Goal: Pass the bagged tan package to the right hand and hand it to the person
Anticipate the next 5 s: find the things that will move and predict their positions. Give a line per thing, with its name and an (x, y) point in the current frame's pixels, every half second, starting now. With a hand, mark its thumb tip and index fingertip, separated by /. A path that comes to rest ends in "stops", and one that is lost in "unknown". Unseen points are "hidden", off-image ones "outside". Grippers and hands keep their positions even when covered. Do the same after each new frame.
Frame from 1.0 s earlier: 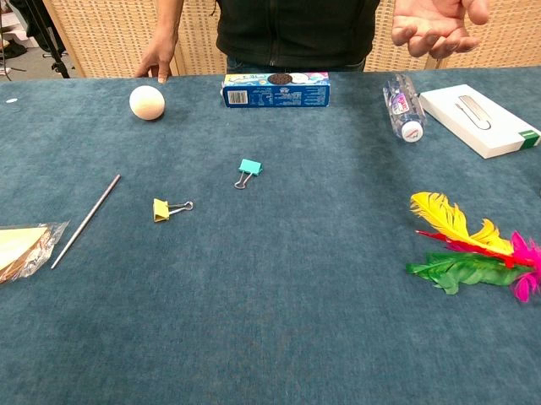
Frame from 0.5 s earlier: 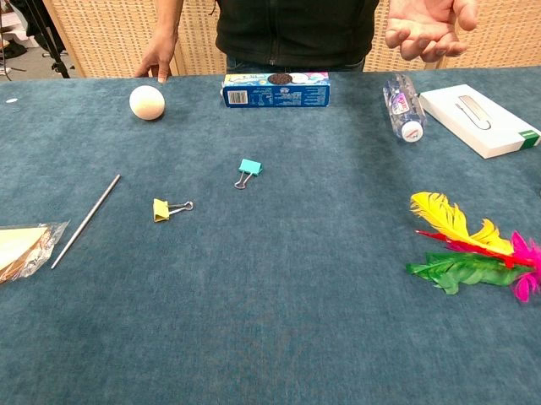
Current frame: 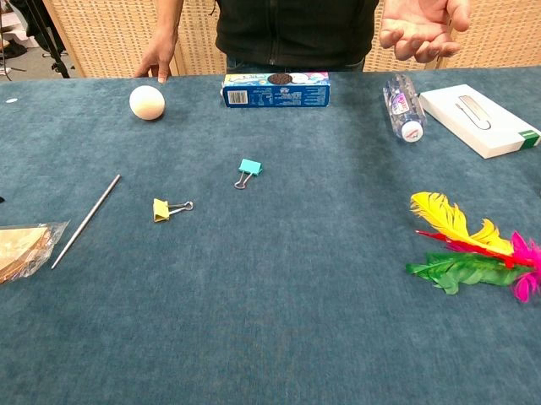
bagged tan package: (10, 252) (8, 252) (3, 256) (27, 178) (165, 165) (236, 219) stops
left robot hand: (0, 274)/(3, 200) (0, 283)/(25, 208) (0, 284)/(3, 240) (12, 203)/(41, 148) (145, 190)/(188, 135) (183, 152)/(235, 28) outside outside outside outside outside
right robot hand: outside outside outside outside outside outside outside (464, 247)/(402, 124) (286, 248)/(229, 148) (261, 244)/(218, 169) (247, 230)/(223, 189)
human hand on the right: (462, 28)/(454, 50) (461, 29)/(453, 50) (460, 31)/(452, 51) (455, 34)/(447, 54) (451, 38)/(442, 58) stops

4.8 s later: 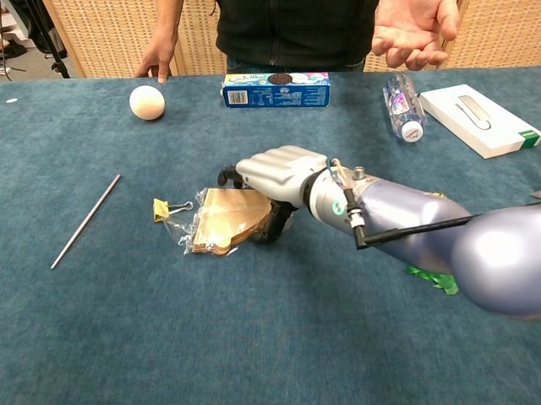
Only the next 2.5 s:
bagged tan package: (236, 219) (229, 219) hidden hidden (434, 19) (423, 9)
right robot hand: (254, 239)/(221, 183) (237, 216)/(224, 198) outside outside (446, 29)/(444, 0) outside
human hand on the right: (450, 38)/(442, 57) (450, 38)/(442, 57) (446, 38)/(437, 58) (441, 40)/(431, 60) (463, 25)/(456, 58) (463, 10)/(458, 36)

